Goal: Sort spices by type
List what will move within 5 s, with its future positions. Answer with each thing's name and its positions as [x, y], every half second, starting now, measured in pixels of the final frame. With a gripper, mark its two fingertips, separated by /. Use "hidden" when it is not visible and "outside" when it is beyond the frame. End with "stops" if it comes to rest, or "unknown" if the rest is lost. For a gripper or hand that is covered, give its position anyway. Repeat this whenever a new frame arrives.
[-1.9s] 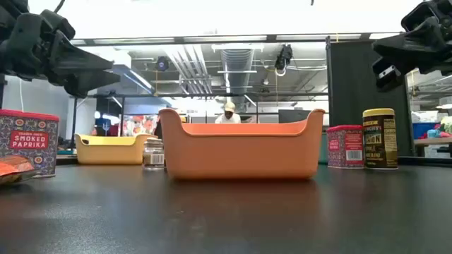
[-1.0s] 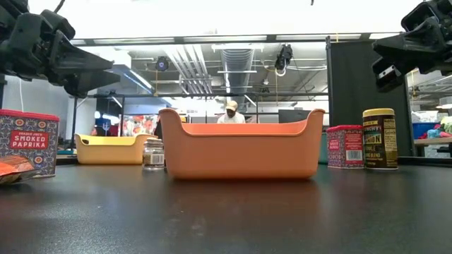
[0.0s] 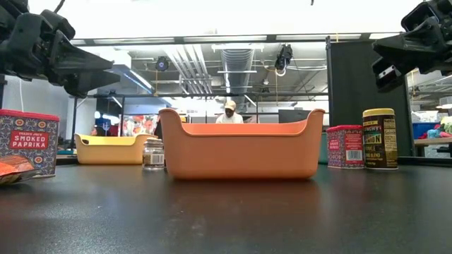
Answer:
left gripper: [120, 78]/[113, 64] [120, 78]/[113, 64] [120, 78]/[113, 64] [120, 78]/[113, 64] [120, 77]/[113, 63] [121, 72]/[114, 57] [122, 67]/[114, 50] [121, 49]/[111, 28] [115, 31]/[107, 9] [122, 39]/[118, 18] [143, 59]/[149, 44]
right gripper: [372, 46]/[376, 42] [372, 46]/[376, 42] [372, 46]/[376, 42] [372, 46]/[376, 42] [372, 46]/[376, 42] [372, 46]/[375, 42] [372, 46]/[375, 42] [369, 38]/[373, 33] [356, 18]/[358, 13] [341, 21]/[342, 17] [327, 15]/[328, 10]

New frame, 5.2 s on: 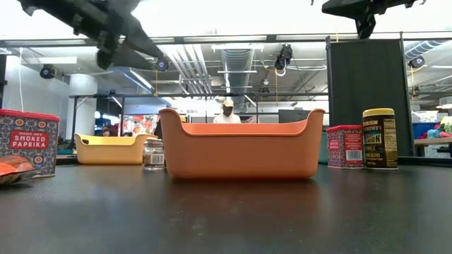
brown-labelled spice jar: hidden hidden hidden hidden hidden hidden hidden hidden hidden [196, 114] [219, 95]
left gripper: [153, 68]/[164, 56] [171, 92]/[184, 85] [172, 99]/[188, 95] [172, 107]/[192, 104] [171, 114]/[191, 114] [170, 122]/[190, 123] [172, 127]/[188, 128] [174, 129]/[186, 129] [178, 125]/[189, 124] [191, 110]/[203, 108] [213, 88]/[225, 85]
right gripper: [322, 11]/[323, 6] [321, 23]/[321, 18] [325, 31]/[325, 26] [328, 38]/[328, 34] [328, 39]/[328, 35] stops

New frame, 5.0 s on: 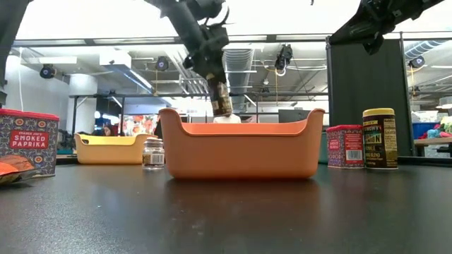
brown-labelled spice jar: [219, 95] [225, 111] [226, 122] [228, 123] [229, 125] [226, 129] [226, 131] [226, 133] [225, 135] hidden hidden
left gripper: [213, 88]/[225, 85] [221, 106]/[232, 104] [221, 118]/[231, 116] [224, 119]/[234, 117] [226, 121]/[236, 119] [223, 126]/[232, 124] [223, 127]/[233, 126] [222, 130]/[232, 129] [221, 132]/[231, 130] [220, 133]/[230, 132] [218, 135]/[229, 135]
right gripper: [329, 42]/[329, 37] [332, 49]/[332, 44] [334, 52]/[334, 48] stops

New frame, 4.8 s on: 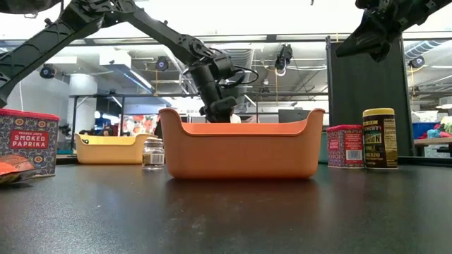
left gripper: [219, 135]/[230, 134] [218, 136]/[229, 135] [222, 119]/[230, 117] [217, 77]/[224, 70] [191, 56]/[196, 44] [167, 45]/[168, 31] [161, 41]/[161, 28] [160, 42]/[163, 31] [159, 44]/[164, 35] stops
right gripper: [335, 56]/[335, 51] [335, 56]/[335, 51] [335, 56]/[335, 51] [334, 55]/[334, 50] [326, 37]/[326, 32] [317, 32]/[316, 27] outside outside outside outside outside

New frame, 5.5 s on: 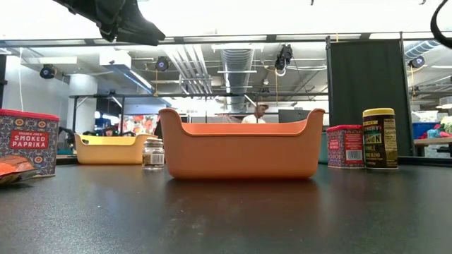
orange spice packet: hidden hidden hidden hidden hidden [391, 31] [345, 22] [342, 60] [345, 89] [340, 106] [335, 120]
right gripper: outside outside outside outside outside [388, 28]/[392, 23] [344, 21]/[347, 16] [341, 58]/[343, 56] [343, 87]/[347, 86] [338, 102]/[342, 102] [333, 114]/[336, 114]

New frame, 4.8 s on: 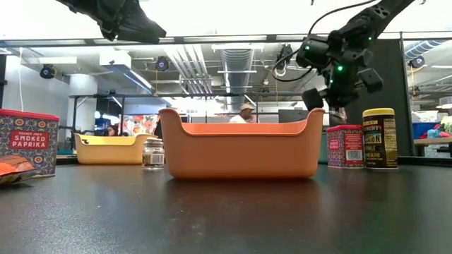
orange spice packet: [336, 116] [333, 126] [333, 129] hidden hidden hidden hidden hidden hidden hidden hidden
left gripper: [160, 42]/[167, 34] [160, 42]/[167, 34] [160, 42]/[167, 34] [160, 42]/[167, 34] [160, 42]/[167, 33] [160, 42]/[167, 33] [160, 42]/[167, 33] [140, 43]/[146, 36] [115, 44]/[120, 41] [69, 55]/[79, 46] [32, 66]/[49, 49]
right gripper: [334, 110]/[338, 110] [331, 121]/[335, 121] [330, 124]/[338, 124] [325, 125]/[343, 126] [321, 115]/[337, 117] [317, 102]/[328, 104] [312, 89]/[319, 91] [310, 82]/[316, 84] [307, 75]/[314, 79] [303, 74]/[312, 78] [300, 76]/[311, 79]

